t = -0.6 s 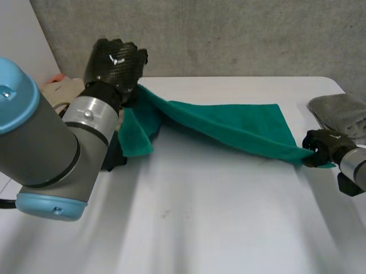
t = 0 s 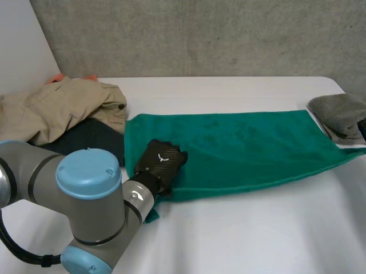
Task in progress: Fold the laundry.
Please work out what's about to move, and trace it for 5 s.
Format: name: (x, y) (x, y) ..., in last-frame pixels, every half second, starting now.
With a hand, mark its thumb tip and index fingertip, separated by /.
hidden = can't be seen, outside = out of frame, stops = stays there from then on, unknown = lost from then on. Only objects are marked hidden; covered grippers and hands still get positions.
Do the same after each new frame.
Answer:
green towel: (232, 153) (230, 156) (229, 159) (234, 145) (240, 127) (230, 82) (234, 159) (238, 182) (239, 174) (240, 165) (260, 170)
left robot hand: (170, 191)/(183, 166) (161, 203)/(171, 180) (152, 215)/(158, 194) (144, 157)/(149, 139) (137, 83)/(141, 67) (146, 127)/(154, 113) (136, 191)/(145, 179) (132, 212)/(142, 195) (138, 176)/(147, 150) (143, 140)/(152, 105) (139, 146)/(150, 104)
right robot hand: (365, 148)/(360, 130) (365, 152)/(360, 134) (365, 155)/(360, 137) (363, 131)/(355, 112) (359, 100)/(350, 80) (324, 129)/(316, 114) outside outside outside (353, 159)/(341, 145) outside

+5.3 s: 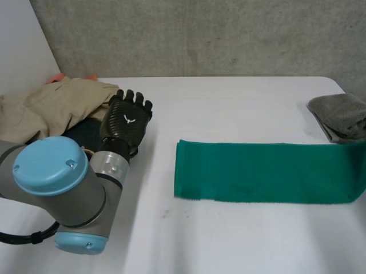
green towel: (272, 172) (232, 170) (231, 170) (220, 170) (218, 172) (217, 172) (216, 170) (220, 159) (266, 112) (347, 70) (349, 105)
left robot hand: (136, 150)/(149, 103) (138, 156)/(153, 106) (143, 160)/(159, 108) (155, 156)/(170, 102) (188, 167)/(200, 112) (195, 180)/(214, 128) (204, 154)/(237, 95) (205, 153)/(241, 93) (185, 133)/(213, 70) (184, 130)/(211, 68) (198, 146)/(229, 84)
right robot hand: outside (207, 174)/(198, 161) (272, 194)/(258, 175) (204, 174)/(194, 152) (246, 167)/(235, 120) (230, 203)/(214, 160) (225, 207)/(206, 167) (226, 174)/(214, 150) (276, 115)/(266, 93) (365, 77)/(362, 57) outside

